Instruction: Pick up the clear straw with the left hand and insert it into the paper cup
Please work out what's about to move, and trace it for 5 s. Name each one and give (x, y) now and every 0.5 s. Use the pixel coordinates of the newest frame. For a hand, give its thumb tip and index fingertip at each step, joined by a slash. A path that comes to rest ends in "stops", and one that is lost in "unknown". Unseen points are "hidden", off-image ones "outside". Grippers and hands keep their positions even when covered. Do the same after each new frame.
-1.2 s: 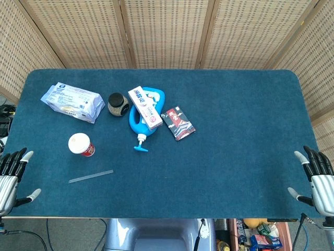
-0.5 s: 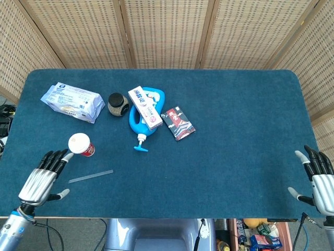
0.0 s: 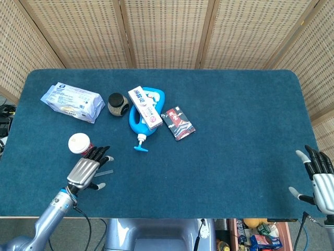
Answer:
clear straw: (91, 176) (91, 176) (91, 176) (91, 176) (91, 176) (92, 174) (99, 169) (103, 158) (86, 141) (68, 131) (62, 131)
left robot hand: (104, 184)/(113, 159) (109, 175)/(112, 162) (109, 175)/(111, 165) (108, 176)/(110, 168) (109, 175)/(110, 169) (111, 175)/(111, 170) (117, 173)/(117, 169) (118, 160)/(117, 157) (92, 139)/(91, 135) (65, 127)/(63, 123) (58, 125)/(57, 121)
right robot hand: (290, 188)/(297, 151) (290, 187)/(297, 151) (290, 188)/(297, 152) (290, 188)/(297, 152) (290, 188)/(298, 152) (291, 188)/(298, 151) (291, 187)/(299, 151) (291, 188)/(299, 151) (291, 187)/(299, 150) (292, 185)/(300, 149) (294, 184)/(303, 147)

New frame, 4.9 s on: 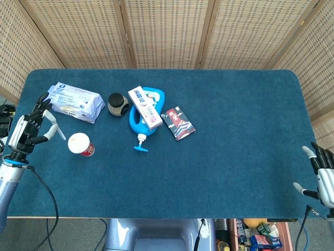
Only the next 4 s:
clear straw: (59, 131) (67, 130) (69, 131) (69, 131) (70, 132) (71, 134) stops
left robot hand: (56, 126)/(55, 122) (63, 124)/(62, 121) (65, 125)/(64, 122) (67, 126)/(66, 122) (68, 126)/(67, 123) (68, 129)/(67, 125) (69, 131)/(67, 122) (68, 133)/(65, 109) (65, 149)/(52, 109)

